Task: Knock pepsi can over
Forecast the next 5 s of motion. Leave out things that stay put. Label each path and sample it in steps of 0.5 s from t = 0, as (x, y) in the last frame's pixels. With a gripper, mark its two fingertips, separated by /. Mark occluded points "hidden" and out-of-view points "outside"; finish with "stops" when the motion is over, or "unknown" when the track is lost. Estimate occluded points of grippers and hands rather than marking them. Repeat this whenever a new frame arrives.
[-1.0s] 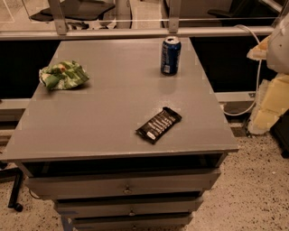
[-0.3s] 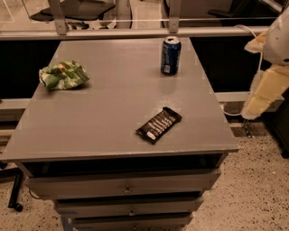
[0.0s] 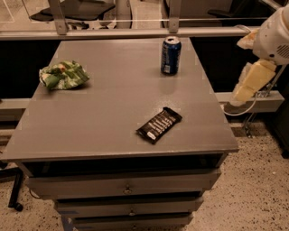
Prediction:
blue pepsi can: (171, 56) (171, 56) (171, 56) (171, 56) (171, 56) (170, 56) (169, 55) (157, 62) (142, 74) (142, 76) (145, 79)
robot gripper with yellow fingers: (234, 103)/(238, 44) (211, 92)/(220, 42) (191, 83)/(205, 39) (179, 75)/(195, 38) (173, 72)/(189, 39) (168, 71)/(181, 43) (163, 70)/(174, 44) (161, 69)/(164, 43) (162, 68)/(160, 41) (164, 68)/(162, 39) (175, 66)/(174, 35)

